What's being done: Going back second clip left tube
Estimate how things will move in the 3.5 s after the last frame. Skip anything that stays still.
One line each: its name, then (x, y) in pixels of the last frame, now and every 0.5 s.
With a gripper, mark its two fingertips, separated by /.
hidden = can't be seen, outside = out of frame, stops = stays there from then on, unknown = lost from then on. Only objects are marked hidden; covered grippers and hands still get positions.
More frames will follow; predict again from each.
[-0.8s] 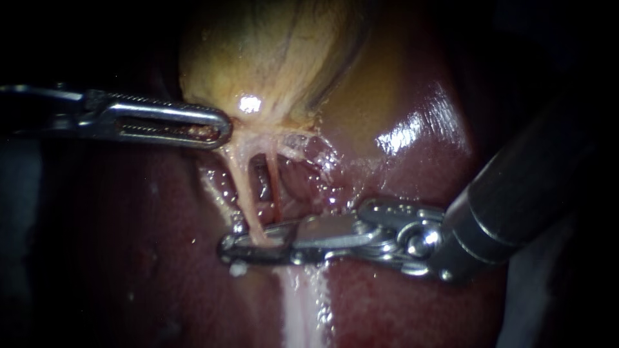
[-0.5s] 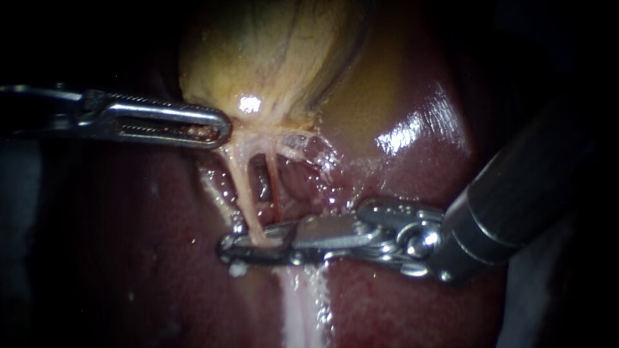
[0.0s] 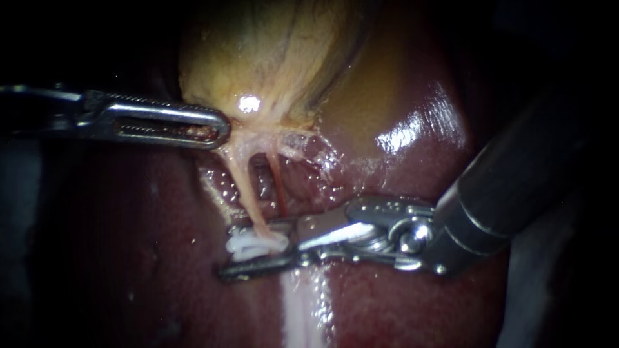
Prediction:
white surgical clip: (256, 241) (257, 231) (260, 235) (263, 238) (267, 241) (274, 246) (280, 251) (280, 251)
pale cystic duct tube: (248, 196) (250, 195) (249, 195) (250, 196) (256, 197) (270, 199) (286, 203) (287, 203)
left gripper: (230, 124)/(227, 135) (229, 124)/(226, 135) (228, 124)/(225, 136) (228, 125)/(225, 137) (237, 126)/(234, 138) (257, 129)/(254, 140) (284, 137)/(280, 148) (285, 137)/(281, 148)
right gripper: (229, 229)/(219, 274) (236, 212)/(223, 263) (271, 200)/(262, 254) (307, 188)/(302, 245) (347, 175)/(347, 236) (373, 169)/(376, 233) stops

